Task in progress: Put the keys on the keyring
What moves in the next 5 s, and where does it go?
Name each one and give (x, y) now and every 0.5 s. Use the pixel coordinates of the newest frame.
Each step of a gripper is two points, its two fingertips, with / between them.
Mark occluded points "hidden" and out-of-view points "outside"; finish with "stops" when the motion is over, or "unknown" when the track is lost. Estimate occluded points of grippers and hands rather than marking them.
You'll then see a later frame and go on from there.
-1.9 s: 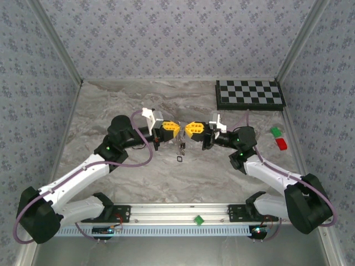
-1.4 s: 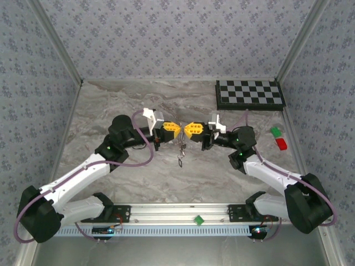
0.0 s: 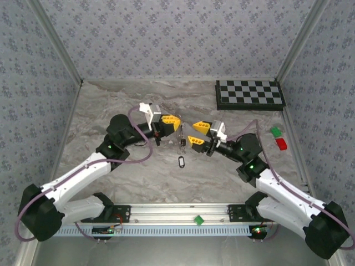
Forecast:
metal keyring: (181, 133) (183, 131) (184, 131) (184, 131) (184, 133) (184, 136) (185, 139) stops
key with black tag: (182, 157) (183, 150) (183, 148) (184, 150) (185, 153) (184, 157) (183, 161) (180, 163) (177, 161) (179, 160) (184, 158)
robot's left gripper: (179, 120)/(179, 120) (183, 119)/(183, 119) (183, 119)/(183, 119) (183, 119)/(183, 119) (180, 117)/(182, 121) (176, 122)/(178, 126) (180, 128)/(182, 132) (182, 129)/(184, 133) (184, 130)/(185, 134) (185, 133)/(185, 133) (183, 130)/(183, 130)
robot's right gripper: (188, 136)/(193, 126) (188, 124)/(191, 118) (187, 123)/(187, 119) (186, 122)/(186, 122) (186, 122)/(186, 122) (187, 130)/(187, 130) (186, 133)/(186, 133) (185, 135)/(185, 135) (186, 135)/(186, 135) (187, 134)/(187, 134) (189, 134)/(190, 131)

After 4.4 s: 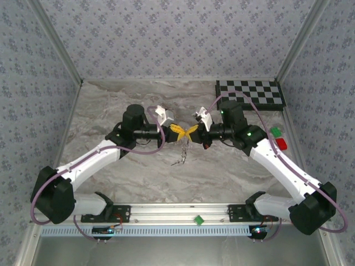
key with black tag: (179, 161) (183, 158) (187, 156) (184, 156) (184, 156) (185, 159) (183, 159) (184, 158) (185, 158) (179, 159) (178, 158)

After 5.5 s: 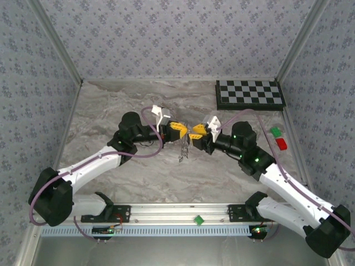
key with black tag: (182, 157) (184, 162) (185, 161) (186, 159) (183, 157) (184, 155) (188, 153) (189, 154) (184, 160) (184, 166) (184, 167)
robot's left gripper: (187, 129)/(187, 129) (188, 132)/(188, 132) (188, 131)/(188, 131) (187, 127)/(187, 127) (187, 127)/(187, 127) (187, 127)/(187, 127) (186, 123)/(187, 128) (178, 124)/(180, 129) (179, 130)/(181, 135) (182, 132)/(183, 137) (185, 134)/(186, 138)
robot's right gripper: (190, 135)/(193, 129) (198, 123)/(203, 119) (195, 128)/(197, 125) (191, 131)/(192, 128) (190, 130)/(190, 128) (189, 130)/(189, 130) (190, 130)/(190, 130) (189, 132)/(189, 132) (188, 134)/(188, 134) (189, 137)/(189, 137) (188, 138)/(188, 138)

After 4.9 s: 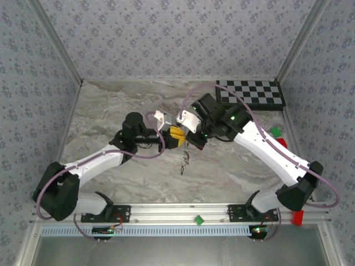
key with black tag: (183, 167) (186, 164) (186, 163) (186, 163) (187, 162) (189, 161) stops
robot's left gripper: (185, 134)/(185, 138) (187, 137)/(187, 137) (187, 135)/(187, 135) (187, 134)/(187, 134) (185, 134)/(185, 134) (186, 134)/(186, 134) (186, 132)/(186, 132) stops
robot's right gripper: (188, 138)/(188, 138) (189, 139)/(189, 139) (192, 142)/(194, 137) (191, 138)/(193, 136) (191, 138)/(191, 138) (189, 140)/(189, 140) (193, 142)/(196, 138) (191, 133)/(193, 130) (189, 133)/(190, 130) (188, 133)/(189, 131) (188, 132)/(188, 132)

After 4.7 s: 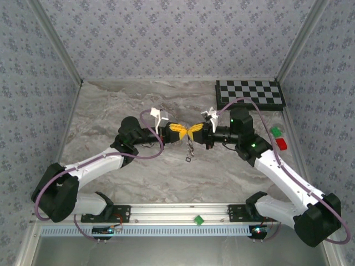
key with black tag: (189, 157) (189, 159) (189, 161) (189, 163) (189, 167) (187, 170) (187, 168) (188, 168) (190, 168) (191, 163) (189, 162)
robot's left gripper: (186, 130)/(186, 130) (186, 130)/(187, 130) (186, 130)/(187, 131) (180, 125)/(182, 130) (181, 129)/(182, 134) (185, 134)/(186, 139) (187, 136)/(188, 140) (188, 140)/(188, 140) (189, 138)/(189, 138) (188, 134)/(188, 134) (188, 134)/(188, 134)
robot's right gripper: (188, 132)/(188, 131) (188, 132)/(188, 132) (189, 133)/(189, 133) (191, 134)/(191, 134) (191, 136)/(191, 136) (190, 138)/(190, 138) (189, 140)/(189, 140) (190, 141)/(190, 141) (191, 140)/(194, 135) (194, 139)/(198, 134) (190, 138)/(193, 133)

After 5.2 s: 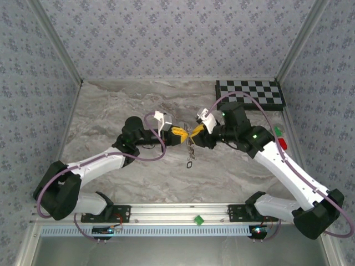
metal keyring: (189, 140) (189, 140) (187, 141) (188, 142) (188, 143) (188, 144) (189, 145) (188, 146) (188, 141) (186, 140) (181, 142)
key with black tag: (190, 162) (189, 161) (188, 162) (189, 164) (184, 163) (183, 167) (186, 168) (186, 168) (190, 161) (184, 158) (176, 157)
robot's left gripper: (188, 134)/(188, 134) (188, 134)/(188, 134) (187, 135)/(187, 135) (187, 135)/(187, 135) (187, 135)/(187, 135) (187, 135)/(187, 135) (187, 139)/(187, 141) (187, 142)/(187, 142) (187, 135)/(187, 135) stops
robot's right gripper: (191, 137)/(194, 133) (191, 136)/(193, 134) (190, 136)/(191, 134) (191, 137)/(193, 134) (189, 137)/(190, 135) (190, 137)/(190, 137) (189, 141)/(189, 141) (189, 143)/(189, 143) (195, 140)/(198, 135) (191, 135)/(192, 134) (188, 139)/(189, 137)

